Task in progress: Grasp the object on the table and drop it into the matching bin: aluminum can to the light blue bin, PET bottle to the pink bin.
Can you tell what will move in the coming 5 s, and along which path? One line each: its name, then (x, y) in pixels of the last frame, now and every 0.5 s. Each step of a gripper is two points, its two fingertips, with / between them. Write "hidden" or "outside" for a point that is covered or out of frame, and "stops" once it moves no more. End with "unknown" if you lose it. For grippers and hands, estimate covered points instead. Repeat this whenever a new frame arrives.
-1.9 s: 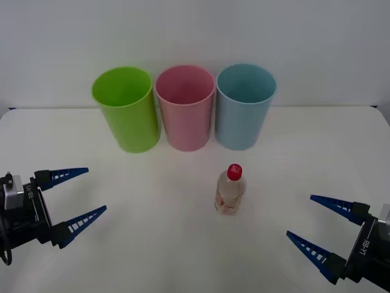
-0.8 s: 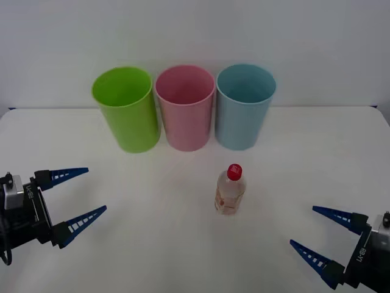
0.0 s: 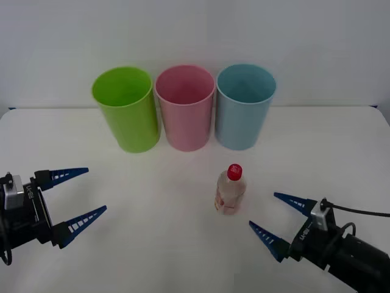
PET bottle with red cap: (230, 190) (230, 190) (230, 190) (230, 190) (230, 190) (230, 191) (230, 191) (232, 188) (234, 163) (237, 136) (221, 98)
robot's right gripper: (254, 222)/(277, 196) (227, 212)/(252, 186) (215, 210)/(240, 186) (210, 208)/(236, 185) (210, 209)/(236, 187) (208, 208)/(234, 185) (217, 197)/(225, 190) (217, 194)/(224, 188) (223, 174)/(230, 167) (218, 147)/(227, 139) (200, 102)/(210, 96)

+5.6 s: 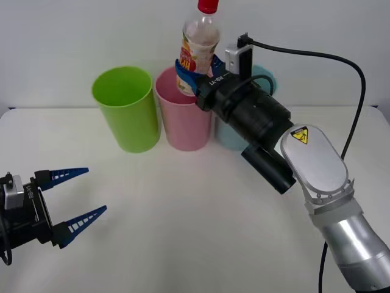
PET bottle with red cap: (197, 48) (193, 45) (190, 43) (187, 48) (179, 103) stops
robot's right gripper: (181, 57)/(191, 52) (174, 44)/(183, 41) (177, 51)/(185, 48) (174, 53)/(185, 49) (162, 58)/(196, 44) (162, 57)/(196, 43) (175, 57)/(207, 40) (217, 120)/(243, 91) (246, 184)/(265, 146) (268, 227)/(281, 183) (272, 227)/(290, 187)

